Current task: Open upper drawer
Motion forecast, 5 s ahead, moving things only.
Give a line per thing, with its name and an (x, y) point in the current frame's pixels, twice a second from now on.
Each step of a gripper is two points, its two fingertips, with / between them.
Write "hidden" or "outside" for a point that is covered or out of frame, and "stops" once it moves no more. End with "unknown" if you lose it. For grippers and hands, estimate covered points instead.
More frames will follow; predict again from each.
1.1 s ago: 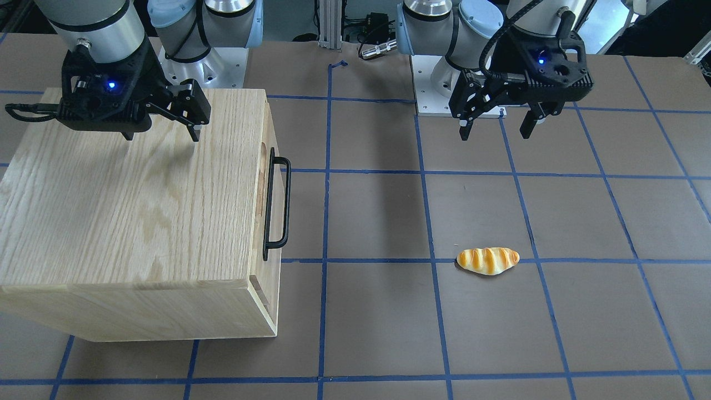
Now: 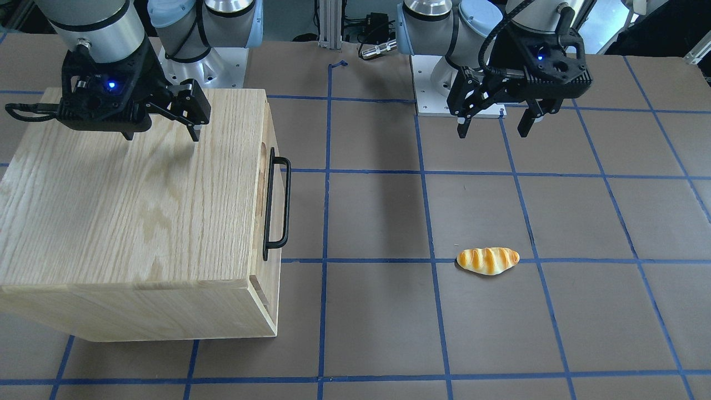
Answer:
wooden upper drawer with black handle: (182, 204) (182, 204) (182, 204) (182, 204) (182, 204) (193, 204) (220, 204) (268, 204) (316, 204) (334, 204) (340, 204)
robot's left gripper: (518, 135)/(463, 136) (494, 145)/(440, 142) (421, 179)/(369, 177) (348, 194)/(297, 187) (328, 202)/(278, 194) (340, 215)/(291, 204) (391, 224)/(341, 219) (430, 220)/(381, 216) (464, 216)/(417, 213) (493, 206)/(445, 205) (516, 156)/(464, 158)

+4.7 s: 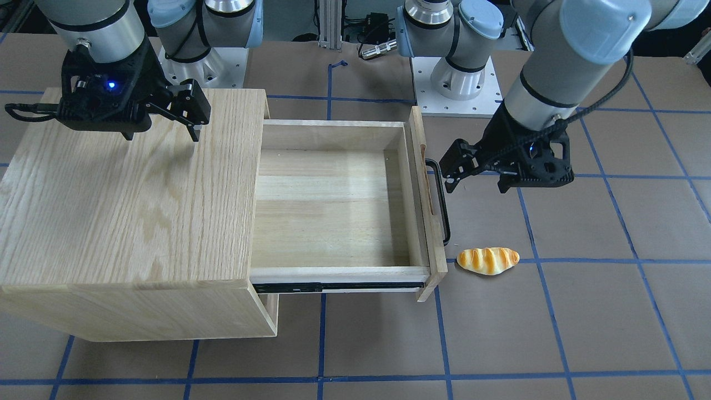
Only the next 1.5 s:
robot's left gripper: (499, 190)/(450, 190) (521, 137)/(468, 140) (523, 137)/(470, 140) (523, 149)/(470, 151)

